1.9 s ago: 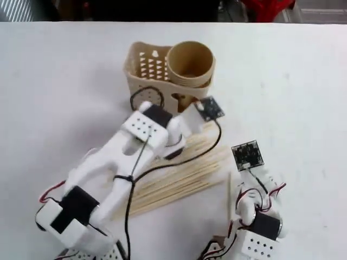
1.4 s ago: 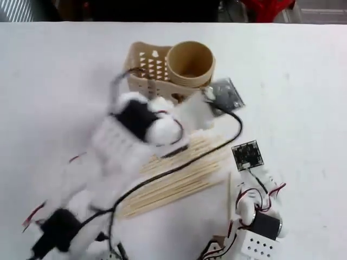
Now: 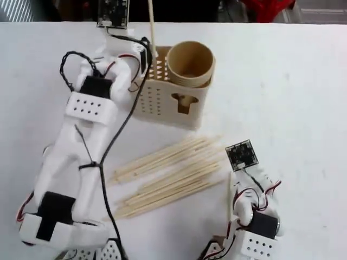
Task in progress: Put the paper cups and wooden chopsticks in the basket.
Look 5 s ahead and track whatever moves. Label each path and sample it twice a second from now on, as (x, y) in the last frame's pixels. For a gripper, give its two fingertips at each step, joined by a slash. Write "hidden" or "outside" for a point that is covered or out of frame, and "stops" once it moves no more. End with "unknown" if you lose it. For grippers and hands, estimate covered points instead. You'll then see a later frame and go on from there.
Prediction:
wooden chopstick: (153, 41) (148, 52) (144, 64) stops
left gripper: (146, 40)/(153, 41) (155, 87)/(162, 93) (164, 134)/(170, 146) (168, 145)/(174, 157) (171, 147)/(177, 158) (172, 150)/(176, 157) (171, 150)/(176, 158) (171, 152)/(175, 158) (173, 152)/(177, 159) (175, 151)/(179, 160) (177, 144)/(180, 150)

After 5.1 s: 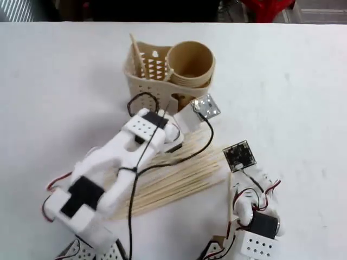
wooden chopstick: (166, 153) (171, 150) (176, 150) (189, 120) (187, 58) (149, 10) (147, 19) (150, 32) (145, 27) (144, 40) (155, 72)
left gripper: (177, 142)/(181, 148) (181, 139)/(185, 148) (188, 142)/(190, 146) (190, 117)/(193, 121) (179, 61)/(183, 65) (145, 12)/(151, 14) (144, 19)/(150, 20) (148, 30)/(153, 32) (142, 26)/(148, 27) (141, 32)/(146, 33) (136, 35)/(149, 38)

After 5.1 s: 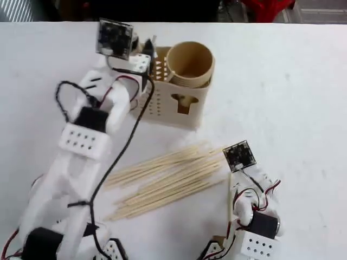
wooden chopstick: (157, 160) (157, 160) (157, 160) (156, 159) (156, 162) (159, 163) (161, 159) (168, 155) (179, 139) (158, 79) (137, 19)
left gripper: (135, 36)/(150, 39) (144, 100)/(156, 109) (165, 147)/(173, 160) (169, 149)/(175, 161) (173, 153)/(178, 163) (175, 154)/(179, 161) (177, 151)/(180, 155) (184, 146)/(186, 150) (190, 131)/(193, 135) (163, 66)/(169, 68) (137, 1)/(145, 2)

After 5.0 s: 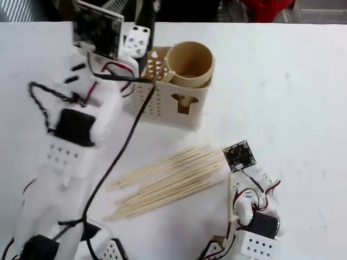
wooden chopstick: (137, 19) (152, 31) (151, 35) (142, 57) (140, 64) (140, 64) (140, 64) (140, 64) (140, 64) hidden hidden
wooden chopstick: (153, 167) (153, 167) (153, 167) (153, 167) (153, 167) (155, 164) (157, 160) (159, 156) (163, 132) (133, 40) (142, 24)
left gripper: (137, 1)/(145, 2) (151, 14)/(159, 16) (149, 23)/(157, 25) (131, 14)/(147, 16) (155, 100)/(166, 111) (165, 129)/(173, 140) (169, 137)/(174, 145) (173, 145)/(176, 150) (167, 126)/(170, 131) (134, 29)/(142, 32) (141, 10)/(150, 11)

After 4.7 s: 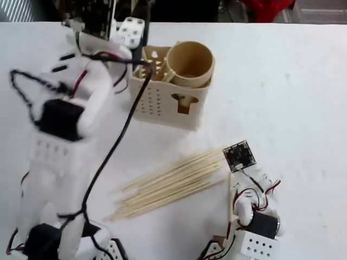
wooden chopstick: (132, 16) (149, 30) (142, 61) (140, 72) stops
wooden chopstick: (171, 168) (171, 168) (171, 168) (171, 168) (171, 168) (171, 168) (171, 168) (171, 168) (172, 163) (172, 158) (169, 153)
left gripper: (132, 1)/(141, 2) (147, 16)/(156, 17) (121, 32)/(137, 31) (85, 66)/(103, 65) (63, 97)/(80, 95) (68, 106)/(83, 104) stops
right gripper: (240, 187)/(249, 183) (240, 187)/(249, 183) (240, 187)/(249, 183) (240, 187)/(251, 183) (236, 181)/(247, 175) (221, 169)/(231, 160) (192, 172)/(196, 161) (169, 172)/(168, 161) (168, 167)/(168, 158) (167, 161)/(168, 155) (165, 158)/(168, 150)

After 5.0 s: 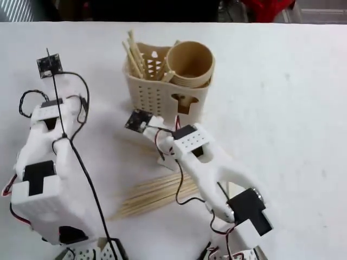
wooden chopstick: (169, 153) (168, 152) (167, 148) (164, 131) (144, 78) (134, 46) (137, 42) (138, 60) (139, 68) stops
right gripper: (165, 158)/(168, 150) (161, 154)/(164, 145) (160, 148)/(162, 145) (156, 131)/(159, 127) (137, 78)/(142, 74) (125, 37)/(132, 33) (125, 18)/(135, 16) (123, 47)/(136, 40) (142, 123)/(149, 112) (153, 154)/(156, 144) (156, 151)/(158, 144)

